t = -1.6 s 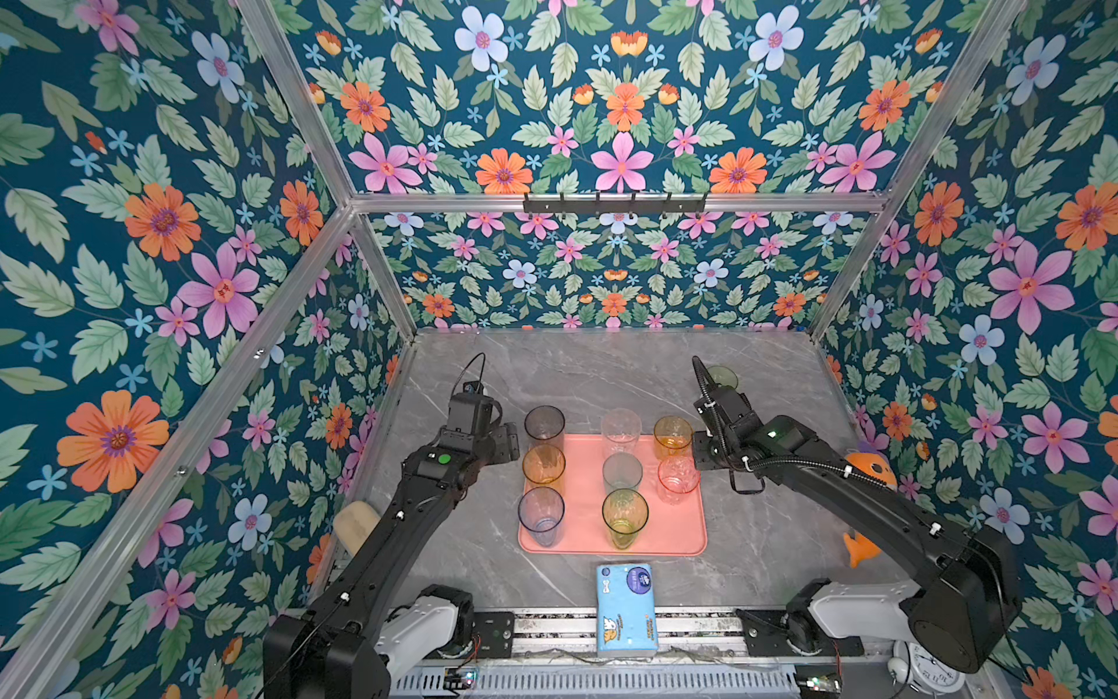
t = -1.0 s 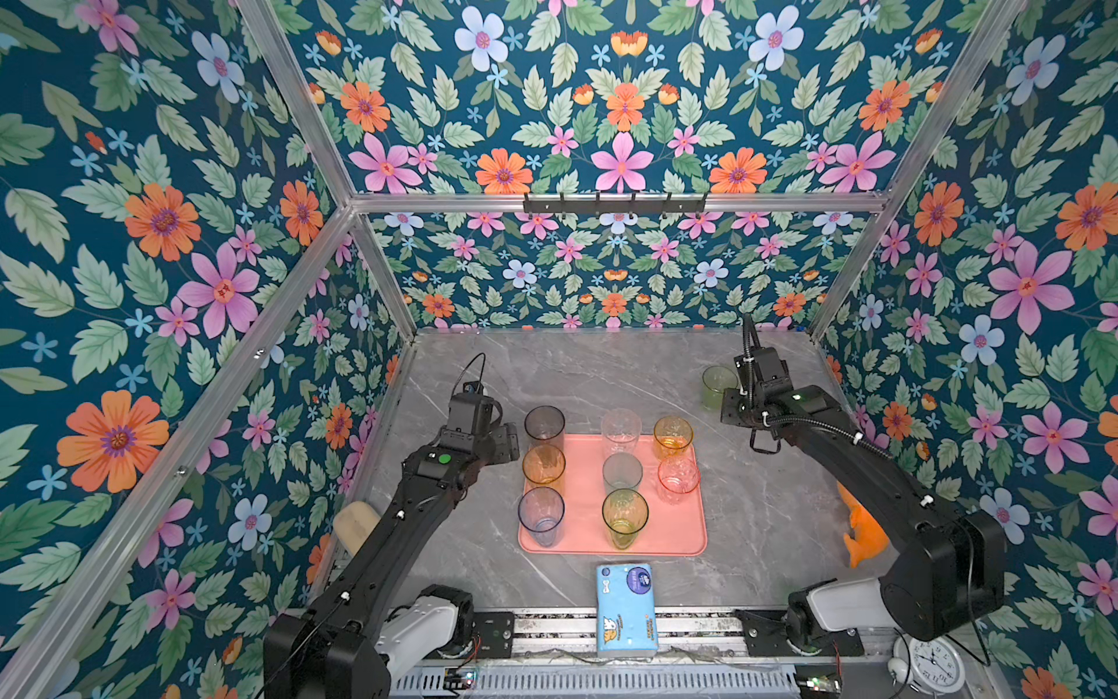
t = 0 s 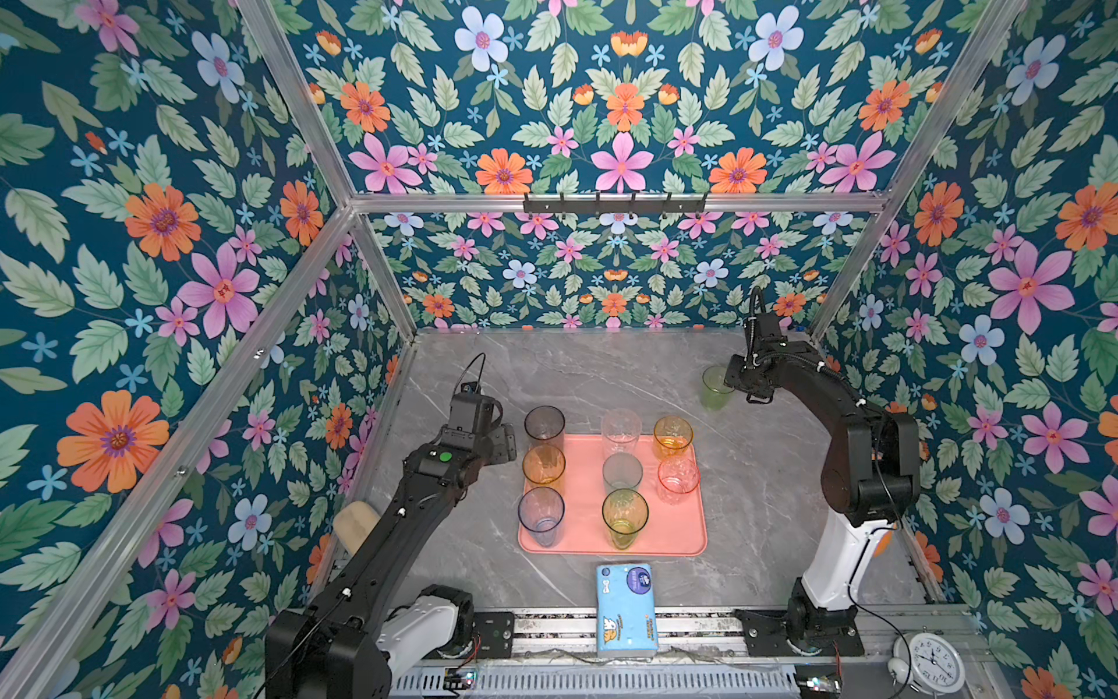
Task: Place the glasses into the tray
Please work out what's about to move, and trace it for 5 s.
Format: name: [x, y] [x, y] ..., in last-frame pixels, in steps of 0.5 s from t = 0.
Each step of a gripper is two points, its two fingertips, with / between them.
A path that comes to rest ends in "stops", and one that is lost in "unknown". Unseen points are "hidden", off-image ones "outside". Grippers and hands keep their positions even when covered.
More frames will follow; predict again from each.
green translucent glass: [715, 386] [715, 386] [714, 386] [712, 387] [714, 389] [715, 397] [714, 416] [721, 426] [725, 452] [728, 477] [724, 496]
right gripper: [725, 384]/[728, 374] [723, 382]/[728, 374] [721, 381]/[728, 375] [721, 383]/[726, 378] [724, 385]/[730, 380] [727, 395]/[732, 390] [728, 416]/[733, 411] [737, 428]/[742, 423] [742, 453]/[747, 448] [746, 479]/[751, 474] [738, 498]/[745, 494]

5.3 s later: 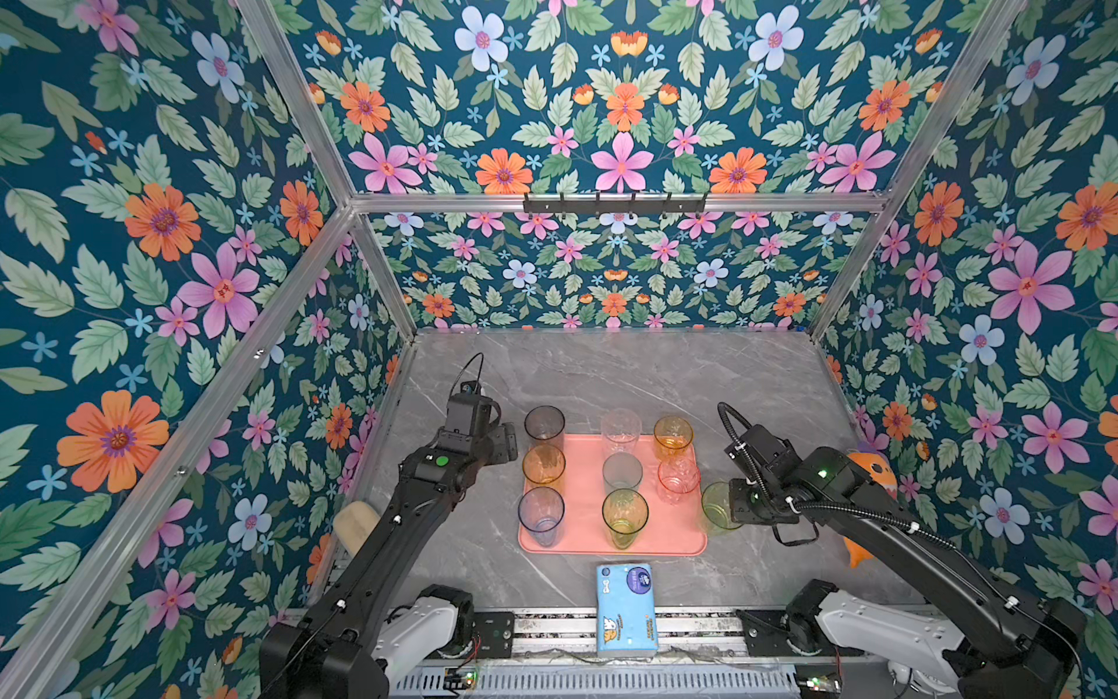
green translucent glass: [721, 507] [707, 516] [692, 523] [685, 527] stops
left gripper: [507, 444]/[508, 458] [507, 444]/[508, 458] [507, 444]/[508, 458] [507, 444]/[508, 458] [507, 444]/[508, 458] [507, 444]/[508, 458] [507, 444]/[508, 458] [502, 442]/[508, 454] [482, 434]/[503, 439] [455, 426]/[491, 425] [433, 433]/[475, 430]
right gripper: [734, 510]/[741, 507] [720, 520]/[727, 516] [704, 526]/[711, 523] [698, 531]/[705, 527] [695, 531]/[703, 528] [693, 531]/[701, 527] [691, 530]/[701, 524] [693, 521]/[701, 511] [704, 494]/[706, 478] [721, 453]/[726, 439] [742, 439]/[759, 429]

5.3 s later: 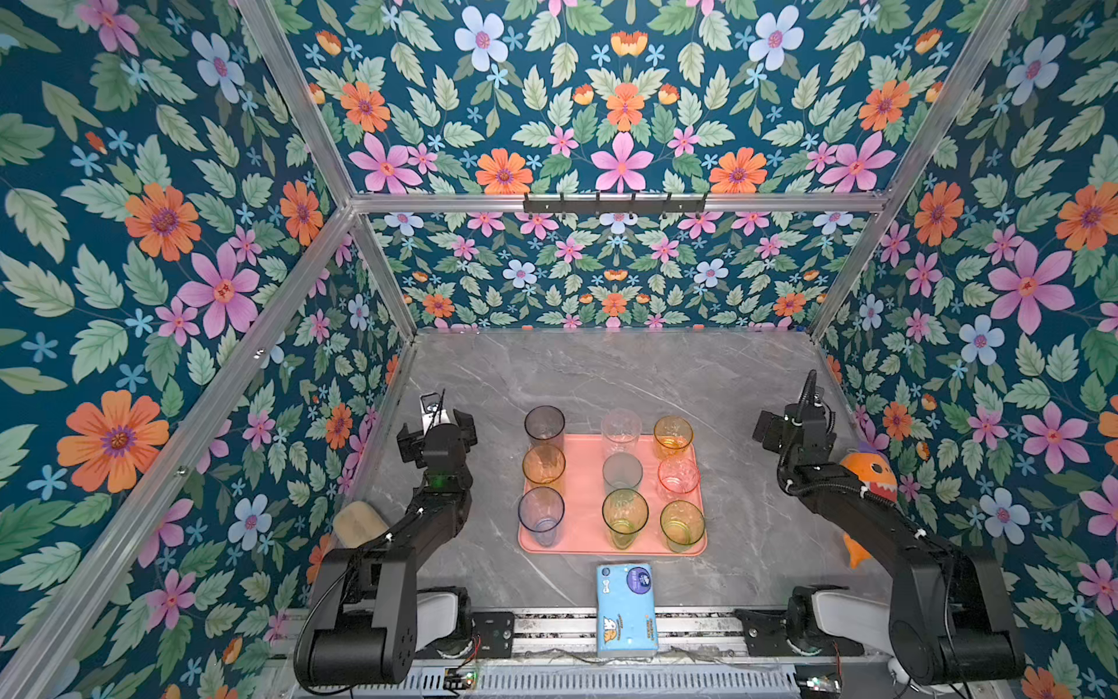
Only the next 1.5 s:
left gripper: [423, 446]/[465, 440] [425, 446]/[466, 442] [435, 439]/[479, 430] [442, 432]/[484, 421]

